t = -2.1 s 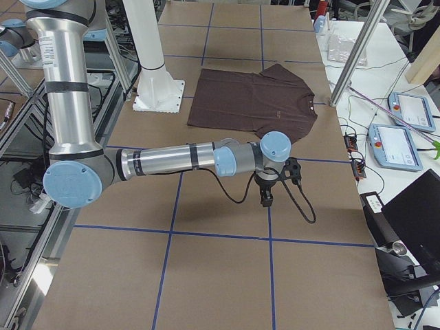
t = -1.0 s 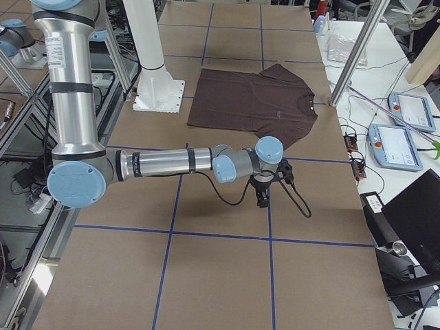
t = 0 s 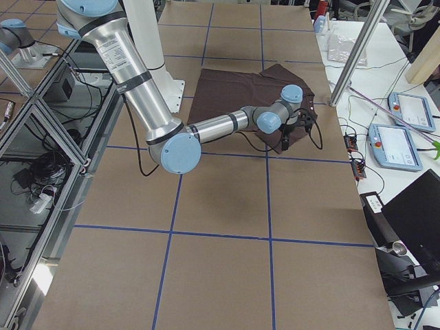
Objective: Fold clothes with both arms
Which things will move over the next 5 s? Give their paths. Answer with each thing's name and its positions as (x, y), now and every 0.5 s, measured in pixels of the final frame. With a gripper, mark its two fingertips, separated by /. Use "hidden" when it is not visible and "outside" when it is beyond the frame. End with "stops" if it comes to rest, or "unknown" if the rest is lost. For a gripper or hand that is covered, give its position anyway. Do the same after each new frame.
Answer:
robot's left gripper: outside/(247, 1) outside/(247, 1) outside/(247, 1) outside/(247, 1) outside/(247, 1) outside/(247, 0) outside (254, 2)/(252, 5) (262, 25)/(262, 29) (269, 40)/(272, 45) (277, 49)/(279, 55)
robot's right gripper: (284, 135)/(283, 150) (285, 140)/(282, 152) (281, 144)/(279, 155) (279, 150)/(278, 153) (280, 140)/(280, 140) (283, 116)/(283, 116) (288, 112)/(288, 112) (290, 102)/(287, 111) (288, 101)/(284, 114) (286, 105)/(282, 120) (282, 107)/(277, 123)

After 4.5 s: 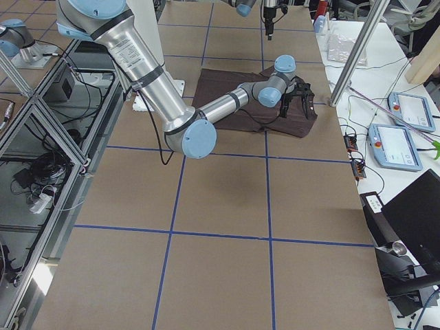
robot's left gripper: (269, 40)/(272, 45) (277, 50)/(279, 55) (277, 58)/(279, 63) (275, 61)/(276, 65) (275, 62)/(276, 65) (275, 62)/(276, 65) (275, 63)/(276, 65) (279, 64)/(279, 64) (281, 67)/(281, 67) (279, 75)/(279, 75) (281, 76)/(281, 76)
robot's right gripper: (286, 105)/(281, 120) (282, 107)/(277, 123) (280, 110)/(275, 126) (278, 112)/(273, 128) (277, 113)/(272, 129) (277, 113)/(272, 129) (277, 114)/(272, 130) (277, 114)/(272, 129) (276, 114)/(271, 130) stops

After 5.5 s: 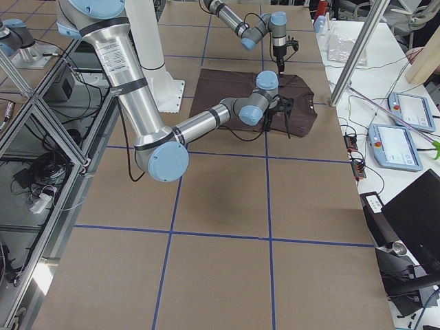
robot's left gripper: (270, 66)/(271, 70) (254, 65)/(256, 68) (249, 62)/(251, 65) (247, 64)/(249, 67) (244, 66)/(247, 69) (244, 66)/(247, 70) (233, 69)/(235, 73) (211, 65)/(213, 69) (202, 66)/(204, 71) stops
robot's right gripper: (262, 105)/(256, 120) (223, 106)/(215, 119) (197, 114)/(188, 125) (191, 118)/(183, 127) (190, 119)/(184, 126) (189, 123)/(188, 123) (190, 119)/(190, 120) (190, 117)/(189, 117) stops

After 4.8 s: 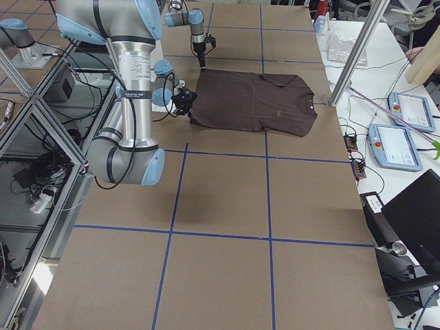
dark brown T-shirt: (253, 102) (253, 102) (246, 101) (237, 100) (247, 103) (258, 105) (263, 105) (268, 105) stops
robot's left gripper: (201, 67)/(203, 71) (202, 68)/(202, 71) (200, 66)/(200, 66) (189, 58)/(189, 58) (203, 56)/(203, 56) (240, 64)/(240, 64) (264, 63)/(264, 63) (272, 68)/(272, 68) (277, 66)/(278, 67) (275, 64)/(277, 66) (273, 63)/(275, 65)
robot's right gripper: (190, 116)/(190, 116) (190, 115)/(190, 115) (188, 117)/(188, 117) (177, 114)/(177, 115) (196, 106)/(196, 107) (241, 111)/(241, 111) (273, 119)/(273, 119) (286, 125)/(286, 125) (289, 124)/(289, 124) (282, 112)/(278, 120) (255, 120)/(248, 130)

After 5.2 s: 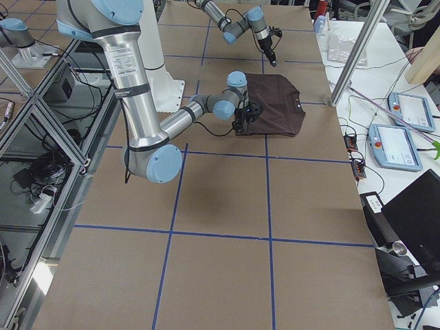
dark brown T-shirt: (268, 105) (268, 105) (268, 105) (268, 105) (266, 106) (251, 109) (236, 113) (220, 117) stops
robot's left gripper: (272, 63)/(274, 65) (272, 64)/(274, 66) (271, 64)/(273, 66) (271, 64)/(273, 66) (271, 64)/(273, 66) (268, 63)/(270, 64) (260, 62)/(262, 63) (240, 68)/(243, 69) (223, 76)/(226, 78) (219, 78)/(222, 80) (219, 79)/(222, 81)
robot's right gripper: (248, 123)/(241, 132) (242, 127)/(235, 135) (239, 131)/(235, 136) (236, 134)/(236, 134) (232, 128)/(232, 128) (204, 119)/(203, 119) (166, 111)/(165, 112) (184, 106)/(175, 117) (207, 109)/(196, 121) (211, 111)/(200, 123) (212, 111)/(201, 123)

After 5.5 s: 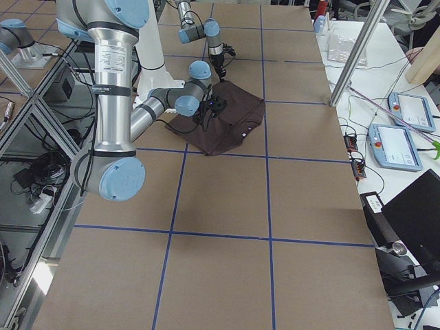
dark brown T-shirt: (219, 118) (219, 118) (219, 118) (219, 118) (219, 118) (219, 118) (219, 117) (225, 114) (245, 104) (251, 104) (255, 104)
robot's left gripper: (221, 80)/(222, 81) (223, 81)/(224, 81) (222, 77)/(223, 79) (221, 78)/(224, 81) (222, 79)/(224, 82) (222, 80)/(224, 82) (223, 80)/(223, 81) (235, 71)/(235, 71) (266, 69)/(266, 69) (290, 75)/(291, 75) (284, 67)/(287, 68)
robot's right gripper: (213, 112)/(201, 124) (213, 113)/(201, 125) (213, 113)/(202, 125) (213, 113)/(202, 125) (214, 113)/(202, 125) (214, 112)/(202, 125) (214, 112)/(202, 125) (216, 112)/(204, 124) (224, 109)/(212, 122) (230, 103)/(219, 116) (232, 99)/(222, 112)

